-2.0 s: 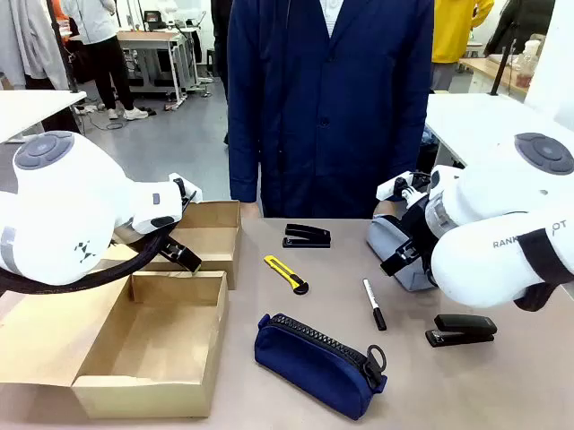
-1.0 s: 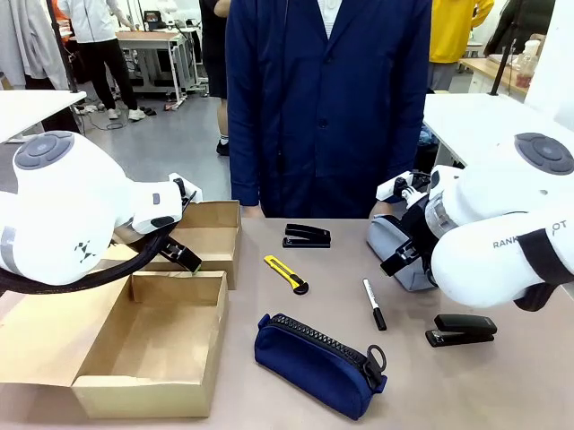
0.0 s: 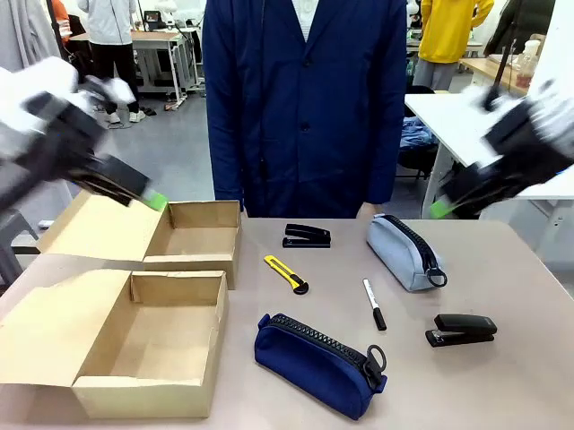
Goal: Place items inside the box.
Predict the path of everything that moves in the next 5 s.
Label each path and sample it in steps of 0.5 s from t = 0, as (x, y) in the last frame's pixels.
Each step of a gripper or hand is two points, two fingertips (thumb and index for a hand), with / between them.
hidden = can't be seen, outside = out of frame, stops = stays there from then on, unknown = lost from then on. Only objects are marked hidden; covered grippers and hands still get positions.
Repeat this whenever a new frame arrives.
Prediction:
black stapler: (461, 330) (461, 330) (461, 330) (447, 325) (411, 314) (376, 302) (341, 291) (305, 279) (270, 268) (234, 256) (199, 245)
hand on the left: (246, 219)/(239, 228) outside (262, 220)/(255, 232) (264, 220)/(257, 231) (264, 218)/(257, 229) (264, 216)/(257, 227) (264, 215)/(257, 225) (264, 213)/(257, 222) (264, 211)/(257, 220) stops
hand on the right: (359, 219)/(366, 230) (364, 219)/(371, 230) (377, 219)/(384, 230) (380, 219)/(388, 230) (379, 219)/(386, 230) (377, 219)/(384, 230) (375, 219)/(382, 230) (374, 219)/(381, 230) (372, 219)/(379, 230) stops
robot's left gripper: (156, 205)/(129, 201) outside outside outside stops
robot's right gripper: (478, 210)/(440, 211) outside outside outside outside outside outside outside outside outside outside

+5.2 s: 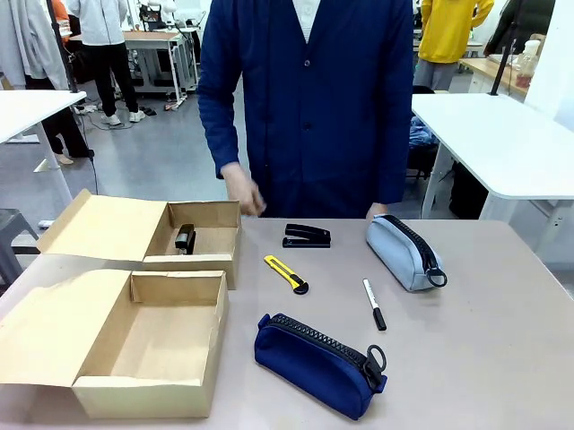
light blue pencil case: (405, 253) (405, 253) (405, 253) (405, 253) (405, 253) (404, 249) (380, 217) (305, 180) (205, 185) (208, 203) (212, 222)
hand on the left: (264, 207)/(257, 215) outside outside (248, 219)/(241, 230) (257, 218)/(250, 230) (269, 216)/(262, 228) (290, 189)/(284, 201) (282, 153)/(270, 164) (209, 156)/(186, 159) (217, 179)/(196, 186) (226, 202)/(206, 214)
hand on the right: (368, 219)/(375, 230) (368, 218)/(375, 230) (372, 219)/(379, 231) (373, 219)/(380, 230) (383, 221)/(406, 236) (393, 225)/(419, 244) (361, 198)/(375, 218) (320, 164)/(331, 179) (352, 193)/(355, 202) outside outside
robot's right gripper: outside outside (565, 284)/(559, 278) (568, 286)/(559, 280) (539, 274)/(523, 274) (492, 257)/(472, 258) outside outside (518, 281)/(516, 278) (462, 299)/(463, 304) (406, 290)/(395, 306)

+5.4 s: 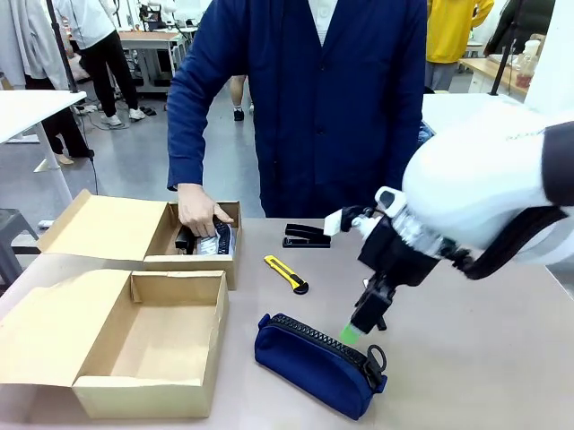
navy blue pencil case: (320, 365) (320, 365) (320, 365) (321, 365) (333, 362) (360, 356) (387, 351) (368, 348) (272, 334) (186, 326) (131, 319)
hand on the left: (232, 220)/(213, 236) (241, 212)/(226, 222) (250, 203)/(239, 208) (255, 198)/(247, 200) outside outside (248, 218)/(240, 228) (267, 219)/(261, 230) (272, 216)/(266, 228) outside outside
hand on the right: outside outside outside outside outside outside outside outside (360, 222)/(369, 233) (354, 295)/(374, 318) (366, 285)/(379, 322)
robot's right gripper: (357, 314)/(342, 340) (331, 339)/(312, 375) (328, 360)/(319, 378) (334, 362)/(331, 366) (336, 359)/(334, 362) (386, 341)/(382, 343) (397, 346)/(394, 347) (372, 340)/(368, 341) (279, 317)/(272, 317) (191, 313)/(184, 313) (133, 310)/(127, 310)

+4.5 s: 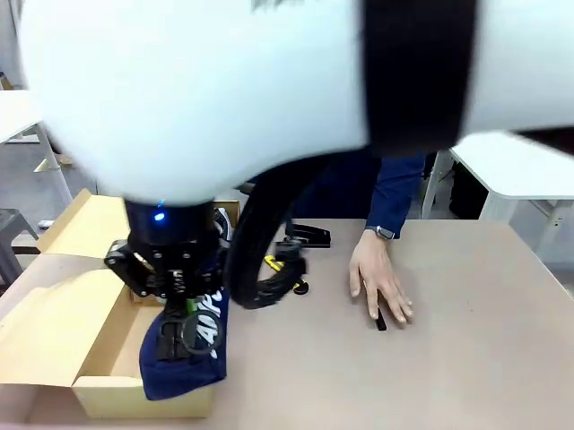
navy blue pencil case: (186, 326) (131, 319) (127, 321) (139, 331) (142, 338) (144, 344) stops
white marker with black cap: (375, 305) (379, 301) hidden hidden hidden hidden hidden hidden hidden (171, 242) (171, 242)
hand on the right: (354, 295)/(374, 318) (366, 285)/(379, 322) (366, 207)/(377, 215) outside outside outside outside (388, 217)/(396, 226) outside outside (367, 218)/(375, 228)
robot's right gripper: (191, 313)/(184, 313) (133, 310)/(127, 310) (129, 312)/(123, 312) (135, 328)/(130, 328) (153, 345)/(119, 344) (165, 334)/(111, 330) (165, 334)/(108, 330) (227, 316)/(156, 326) (267, 324)/(197, 336) (360, 281)/(300, 257) (552, 256)/(528, 189)

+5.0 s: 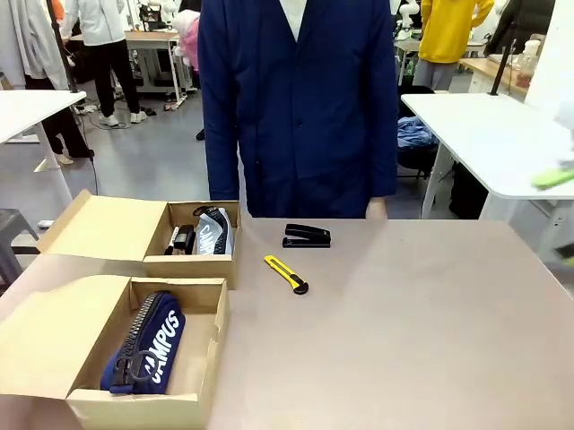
yellow utility knife: (286, 275) (286, 275) (286, 275) (286, 275) (286, 275) (277, 252) (261, 215) (221, 216) (192, 248) stops
hand on the left: outside outside (258, 218)/(252, 229) (275, 203)/(269, 213) (294, 221)/(288, 231) (290, 228)/(283, 242) (276, 210)/(265, 226) (233, 202)/(219, 215) (209, 206)/(191, 212) (231, 171)/(222, 178) (263, 208)/(253, 210)
hand on the right: (367, 218)/(375, 228) (367, 219)/(375, 230) (370, 218)/(378, 229) (378, 218)/(385, 229) (385, 218)/(392, 229) (387, 218)/(394, 228) (385, 218)/(392, 228) (382, 218)/(389, 228) (378, 218)/(385, 228) (368, 218)/(376, 228) (362, 218)/(370, 228)
robot's right gripper: (552, 256)/(528, 189) outside outside outside outside (465, 294)/(444, 308) (556, 231)/(530, 226) (531, 233)/(492, 232) (393, 276)/(358, 284) (394, 258)/(365, 274) (327, 206)/(311, 227)

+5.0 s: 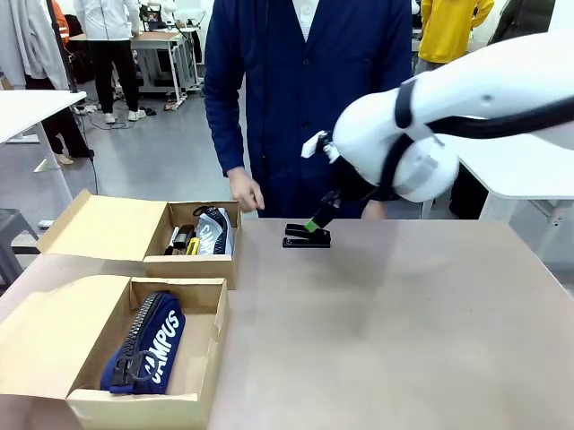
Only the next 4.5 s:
black stapler: (307, 236) (307, 236) (307, 236) (307, 236) (307, 236) (306, 236) (301, 234) (318, 236) (411, 290) (403, 288)
hand on the left: (263, 208)/(253, 210) (255, 216)/(248, 225) outside outside outside (257, 217)/(251, 228) (260, 216)/(253, 227) (248, 213)/(243, 220) (170, 190)/(162, 194) (141, 168)/(138, 193)
hand on the right: (362, 218)/(370, 228) (364, 218)/(373, 229) (369, 219)/(377, 229) (372, 219)/(379, 229) outside outside (374, 216)/(380, 225) (298, 186)/(295, 201) (177, 193)/(165, 212) (116, 223)/(109, 258)
robot's right gripper: (327, 206)/(311, 227) (312, 227)/(306, 245) (315, 225)/(307, 245) (315, 223)/(306, 243) (313, 232)/(305, 250) (307, 238)/(301, 250) (299, 239)/(296, 246) (315, 242)/(308, 245) (398, 296)/(391, 300) (393, 297)/(383, 297)

